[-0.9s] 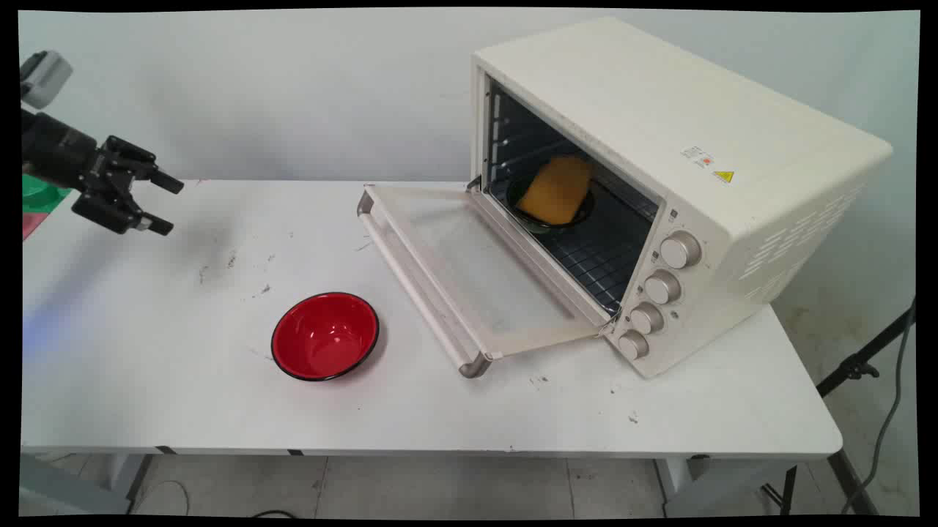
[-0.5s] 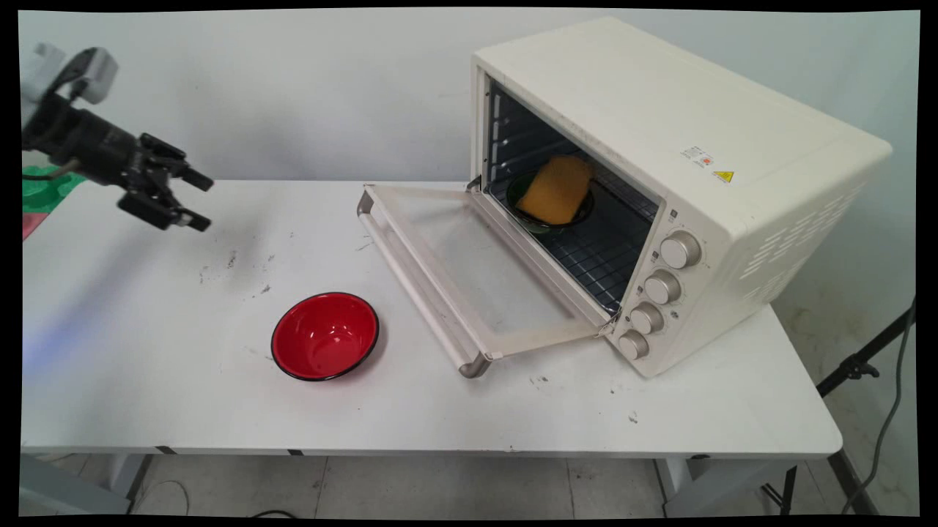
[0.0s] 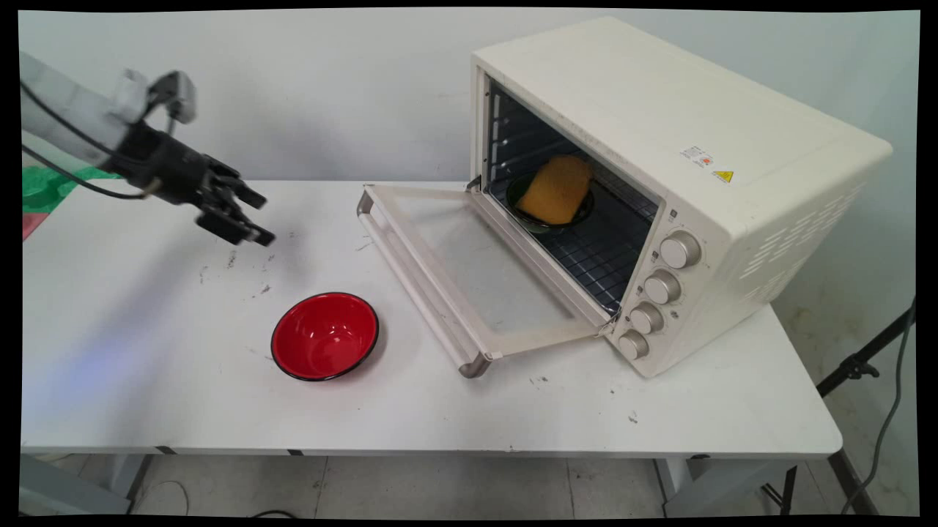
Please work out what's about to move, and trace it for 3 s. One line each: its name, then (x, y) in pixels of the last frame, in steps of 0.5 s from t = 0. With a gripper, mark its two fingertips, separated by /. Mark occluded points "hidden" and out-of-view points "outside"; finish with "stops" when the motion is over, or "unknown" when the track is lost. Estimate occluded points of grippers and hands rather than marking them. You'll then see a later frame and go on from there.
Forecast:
glass oven door: (478, 269) (478, 269) (478, 269) (478, 269) (482, 261) (486, 250) (491, 239)
robot gripper: (265, 202)/(273, 240) (320, 236)/(328, 263) (363, 261)/(361, 272) (393, 280)/(388, 282) (410, 275)/(404, 276) (425, 263)/(418, 267) (440, 252)/(432, 258)

